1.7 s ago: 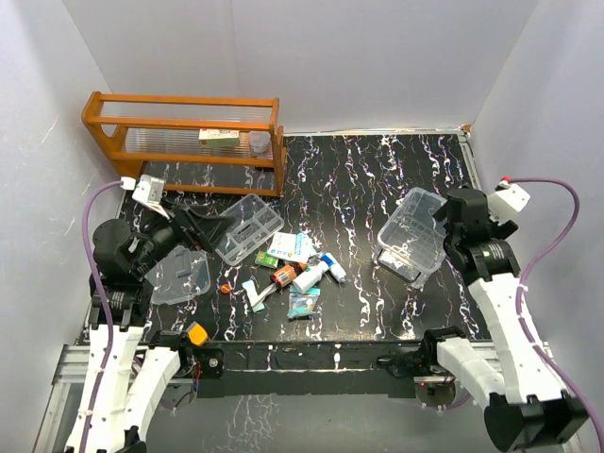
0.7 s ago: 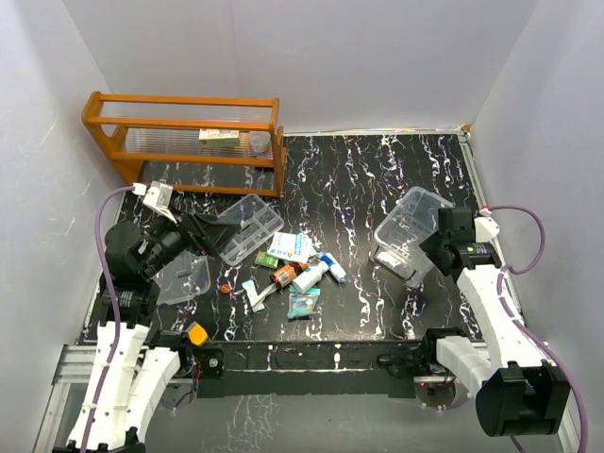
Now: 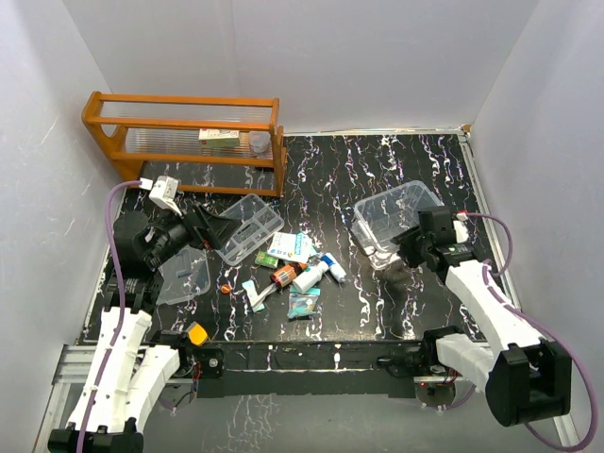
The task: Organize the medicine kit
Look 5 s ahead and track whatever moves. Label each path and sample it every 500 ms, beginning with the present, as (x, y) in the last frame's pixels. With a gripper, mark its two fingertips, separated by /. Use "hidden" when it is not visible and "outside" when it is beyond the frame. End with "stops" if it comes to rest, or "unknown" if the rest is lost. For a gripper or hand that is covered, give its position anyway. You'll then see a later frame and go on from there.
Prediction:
clear first aid box with red cross: (397, 224) (387, 216) (383, 212) stops
white bottle with green label: (311, 277) (311, 277) (311, 277) (311, 277) (311, 277) (312, 277) (311, 275) (311, 261) (336, 214) (380, 191) (375, 197)
robot's left gripper: (217, 216)/(240, 219) (217, 219)/(240, 219) (226, 233)/(247, 231) (241, 241)/(263, 238) (224, 233)/(250, 232) (222, 233)/(248, 232) (220, 232)/(247, 231) (218, 229)/(245, 229) (218, 219)/(245, 218) (218, 207)/(246, 208) (218, 205)/(246, 207)
robot's right gripper: (394, 240)/(399, 251) (360, 223)/(369, 239) (357, 209)/(372, 226) (322, 242)/(339, 248) (309, 272)/(327, 280) (306, 270)/(321, 281) (306, 273)/(318, 282) (302, 258)/(316, 263) (327, 211)/(342, 216) (381, 180)/(397, 185) (368, 193)/(383, 194)

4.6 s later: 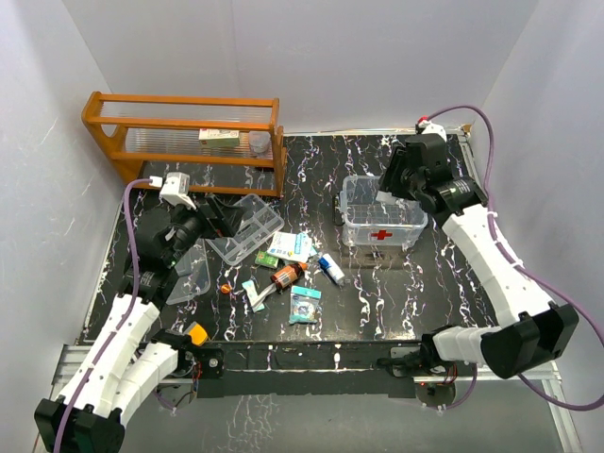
white bottle with green label: (389, 188) (372, 199) (363, 206) (358, 214) (355, 225) (350, 230) stops
robot's left gripper: (218, 206)/(245, 207) (218, 205)/(246, 207) (219, 208)/(247, 210) (218, 209)/(246, 211) (217, 210)/(246, 213) (217, 210)/(246, 213) (217, 210)/(246, 213) (241, 220)/(264, 224) (273, 255)/(289, 263) (272, 273)/(284, 282) (276, 276)/(286, 283)
robot's right gripper: (382, 181)/(398, 185) (363, 196)/(379, 197) (356, 205)/(370, 207) (352, 212)/(366, 214) (349, 225)/(363, 227) (342, 226)/(361, 229) (345, 214)/(363, 219) (341, 209)/(359, 212) (331, 246)/(344, 248) (333, 255)/(346, 257) (333, 259)/(346, 261)

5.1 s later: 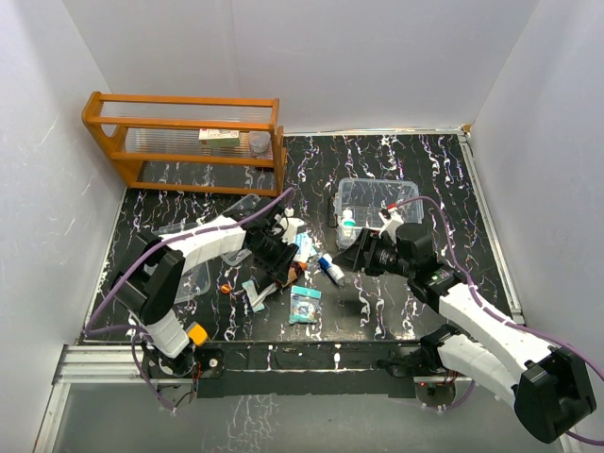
brown bottle with orange cap: (291, 275) (293, 262) (295, 236) (298, 220) (299, 219) (309, 201) (356, 197) (368, 207) (369, 213) (365, 225) (360, 232)
robot's left gripper: (277, 276)/(285, 282) (278, 266)/(287, 272) (286, 245)/(295, 249) (293, 230)/(300, 232) (293, 230)/(300, 232) (276, 227)/(297, 234) (235, 213)/(264, 224) (233, 216)/(263, 227) (231, 218)/(261, 228) stops
robot's right gripper: (334, 259)/(346, 261) (330, 258)/(341, 261) (313, 242)/(325, 246) (295, 217)/(305, 220) (294, 219)/(301, 222) (299, 207)/(308, 209) (356, 190)/(368, 194) (363, 209)/(377, 212) (362, 213)/(376, 216) (357, 225)/(370, 228) (353, 229)/(366, 232)

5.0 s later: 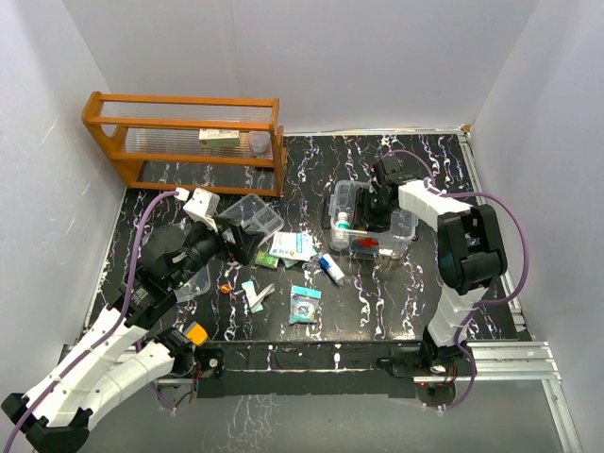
robot's left gripper: (234, 219)/(263, 231) (234, 219)/(263, 232) (243, 224)/(272, 233) (259, 253)/(276, 246) (267, 246)/(280, 243) (272, 250)/(277, 248) (267, 254)/(277, 250) (271, 252)/(275, 250) (271, 252)/(277, 249) (270, 247)/(279, 242) (276, 245)/(282, 242)
robot's right gripper: (352, 230)/(366, 233) (349, 227)/(365, 232) (340, 212)/(357, 215) (329, 240)/(346, 239) (330, 244)/(346, 243) (329, 244)/(345, 243) (328, 242)/(343, 242) (312, 256)/(329, 254) (294, 245)/(311, 240) (299, 250)/(308, 248) (298, 251)/(306, 250)

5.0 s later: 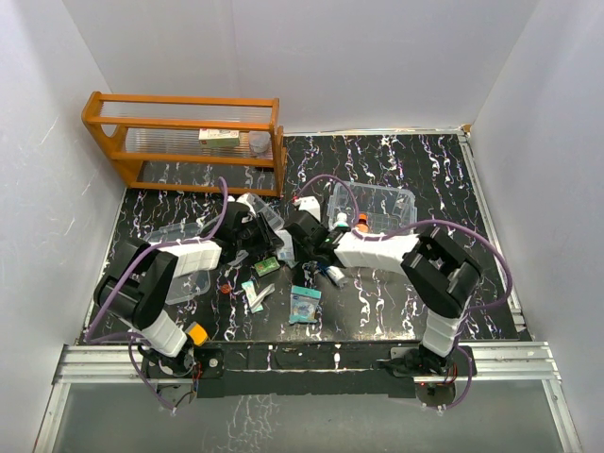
white and blue gauze packet: (293, 244) (292, 241) (287, 224) (290, 201) (281, 192) (286, 192) (343, 184) (387, 215) (383, 221) (384, 217) (382, 234)
robot's left gripper: (277, 244)/(282, 242) (281, 239)/(282, 239) (277, 219)/(278, 220) (278, 204)/(279, 206) (278, 194)/(278, 195) (277, 200)/(280, 206) (254, 202)/(272, 220) (245, 210)/(267, 218) (242, 210)/(264, 217) stops
robot's right gripper: (298, 251)/(306, 250) (291, 246)/(306, 244) (289, 208)/(306, 214) (299, 182)/(307, 199) (294, 185)/(300, 202) (296, 182)/(298, 188) (347, 172)/(351, 176) (385, 203)/(392, 204) (378, 212)/(383, 212) (382, 196)/(387, 197) (376, 220)/(380, 221)

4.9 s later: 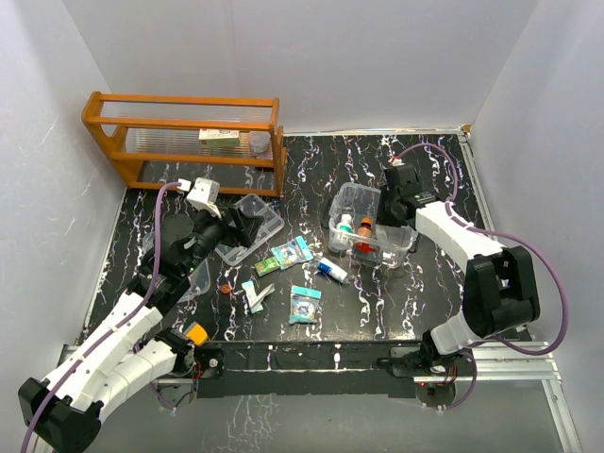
white and blue gauze packet: (383, 233) (379, 238) (379, 239) (381, 240) (383, 241) (376, 234) (377, 236) (388, 239) (393, 242) stops
robot's left gripper: (240, 210)/(263, 216) (239, 210)/(262, 216) (239, 210)/(262, 216) (239, 212)/(263, 218) (239, 212)/(263, 218) (240, 212)/(263, 218) (248, 217)/(270, 224) (251, 217)/(273, 225) (252, 216)/(273, 224) (251, 216)/(273, 223) (266, 238)/(287, 242)
robot's right gripper: (378, 221)/(382, 221) (371, 220)/(377, 223) (372, 222)/(377, 227) (375, 222)/(386, 232) (383, 225)/(393, 231) (379, 220)/(382, 222) (379, 225)/(385, 230) (390, 225)/(399, 230) (400, 222)/(410, 227) (384, 216)/(398, 219) (338, 223)/(352, 225)

